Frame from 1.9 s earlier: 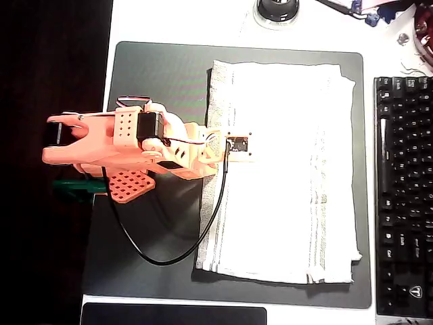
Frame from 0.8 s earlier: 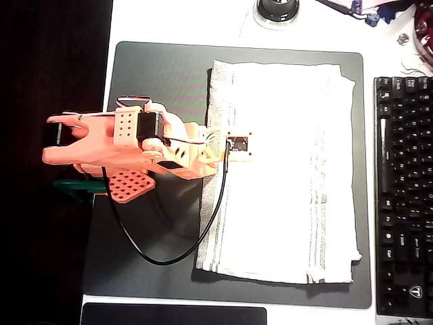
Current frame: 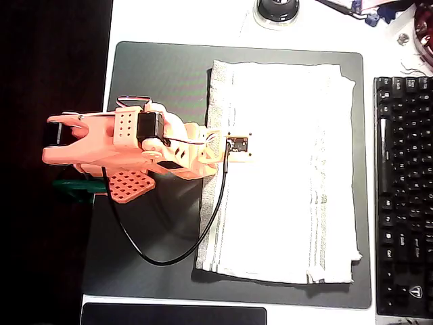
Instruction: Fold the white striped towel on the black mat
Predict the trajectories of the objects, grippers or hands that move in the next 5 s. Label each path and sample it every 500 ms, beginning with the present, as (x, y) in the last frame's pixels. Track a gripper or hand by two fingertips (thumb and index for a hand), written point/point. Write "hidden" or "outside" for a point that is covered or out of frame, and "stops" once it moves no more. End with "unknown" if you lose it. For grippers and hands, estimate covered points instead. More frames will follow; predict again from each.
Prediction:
orange robot gripper: (210, 158)/(210, 153) (210, 158)/(210, 153) (210, 156)/(210, 150) (210, 156)/(210, 150) (210, 156)/(210, 150) (210, 157)/(210, 151) (210, 154)/(210, 148) (218, 138)/(217, 130) (241, 111)/(240, 98) (265, 85)/(263, 66) (278, 80)/(275, 57)

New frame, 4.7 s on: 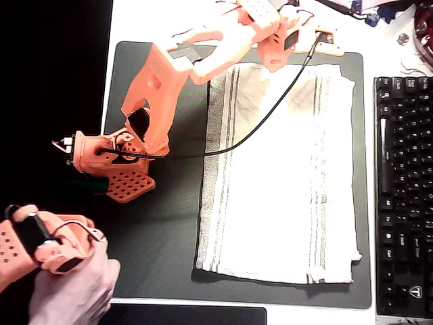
white striped towel: (279, 173) (279, 173) (280, 173) (282, 171) (282, 190) (279, 215) (278, 220) (278, 221) (278, 221) (277, 223) (275, 222)
orange robot gripper: (274, 74)/(272, 53) (280, 83)/(277, 60) (290, 84)/(286, 65) (306, 74)/(303, 64) (317, 120)/(317, 115) (289, 220)/(291, 215) (250, 245)/(258, 234) (222, 239)/(237, 222) (208, 258)/(224, 243) (209, 261)/(216, 255) (205, 254)/(211, 248)
human hand: (65, 247)/(97, 232) (72, 250)/(102, 236) (76, 251)/(105, 238) outside outside outside outside outside outside outside outside

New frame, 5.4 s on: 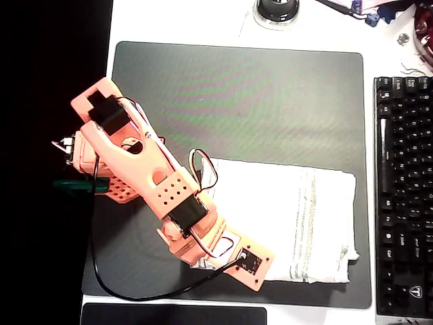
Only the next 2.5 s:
orange robot gripper: (198, 250)/(208, 242) (210, 203)/(215, 196) (211, 169)/(212, 163) (209, 160)/(209, 155) stops

